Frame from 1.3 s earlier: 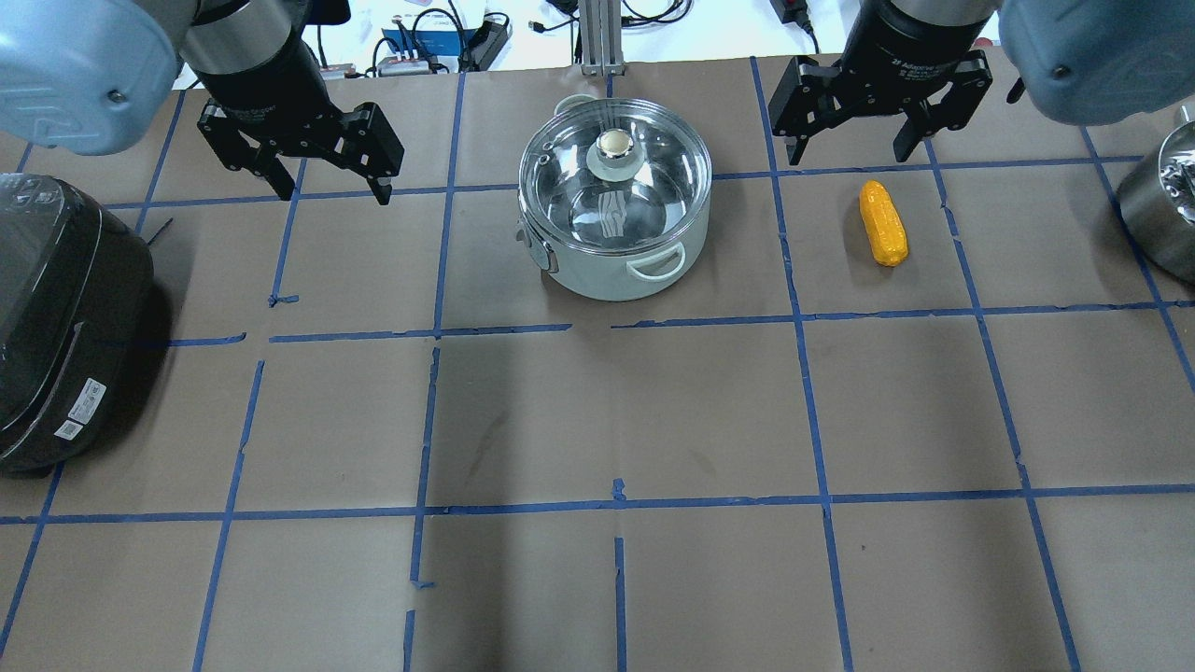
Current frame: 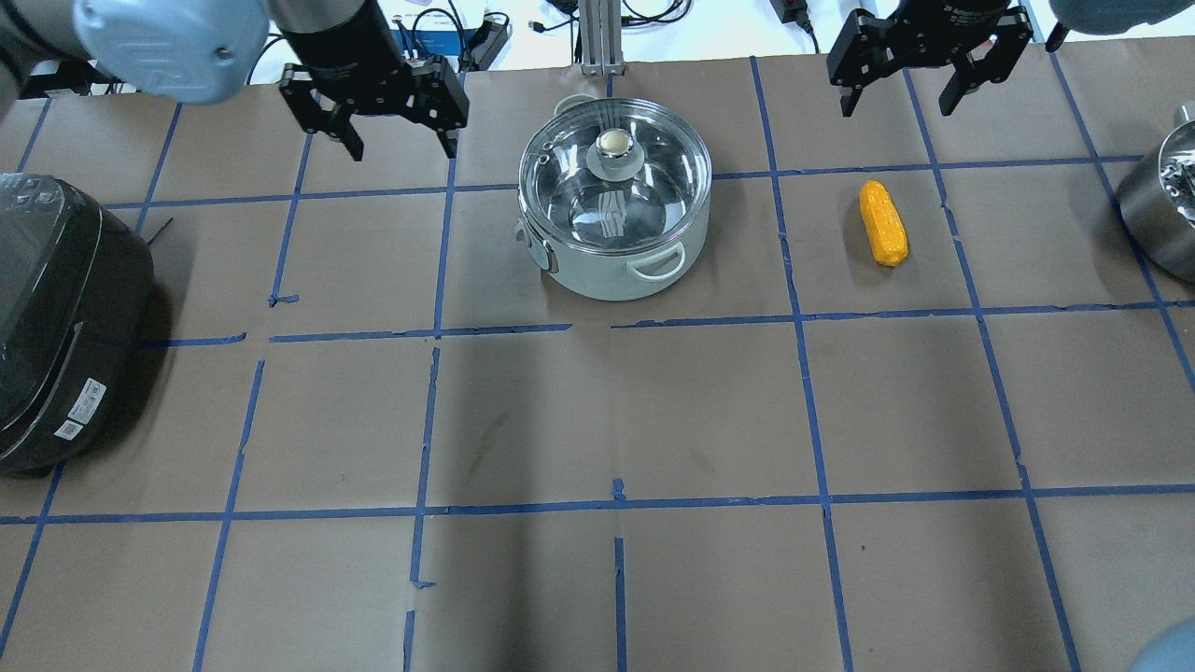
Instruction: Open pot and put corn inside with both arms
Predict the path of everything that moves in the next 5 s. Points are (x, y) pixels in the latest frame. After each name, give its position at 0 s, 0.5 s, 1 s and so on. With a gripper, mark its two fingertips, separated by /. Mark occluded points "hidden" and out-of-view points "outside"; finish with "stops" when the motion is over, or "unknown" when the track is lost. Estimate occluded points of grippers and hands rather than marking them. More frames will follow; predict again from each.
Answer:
glass pot lid: (614, 174) (614, 174) (614, 174) (614, 174) (616, 174) (618, 174) (573, 150) (470, 127) (345, 154) (337, 204) (357, 240)
yellow corn cob: (881, 222) (881, 222) (881, 222) (880, 222) (892, 208) (914, 184) (880, 141) (790, 118) (675, 144) (634, 178) (618, 203)
robot's left gripper: (368, 156)/(453, 153) (532, 126)/(611, 119) (588, 137)/(661, 128) (590, 142)/(662, 135) (588, 152)/(658, 146) (593, 158)/(645, 154) (581, 141)/(621, 139) (450, 95)/(492, 93) (304, 135)/(342, 131) (318, 203)/(352, 198) (332, 227)/(364, 222)
robot's right gripper: (848, 111)/(938, 110) (873, 145)/(944, 137) (850, 214)/(911, 204) (854, 237)/(904, 228) (874, 224)/(901, 219) (898, 196)/(928, 191) (891, 150)/(924, 145) (767, 124)/(799, 120) (651, 153)/(681, 147) (609, 193)/(638, 188) (608, 217)/(636, 212)

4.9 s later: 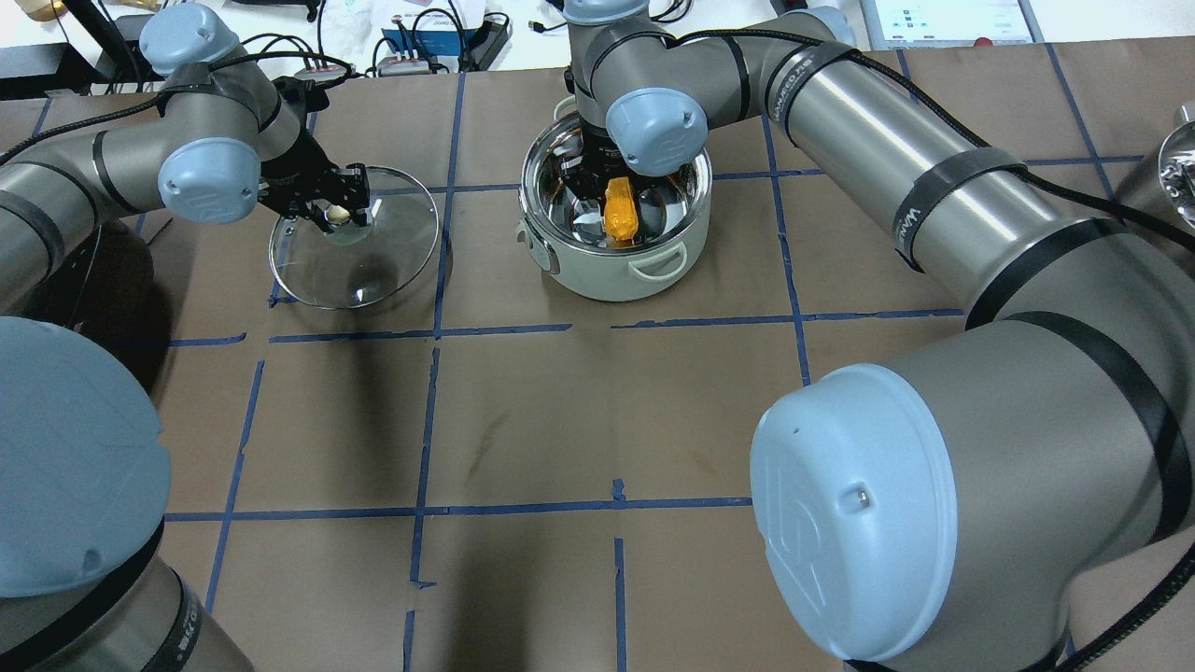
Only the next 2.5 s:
robot's left gripper: (331, 227)/(363, 222) (322, 227)/(371, 220) (293, 207)/(360, 200) (271, 204)/(354, 200) (276, 201)/(362, 199) (278, 200)/(364, 198)
robot's right gripper: (606, 211)/(634, 206) (602, 211)/(643, 203) (607, 159)/(679, 146) (740, 154)/(826, 147) (804, 180)/(898, 175) (806, 172)/(902, 167)

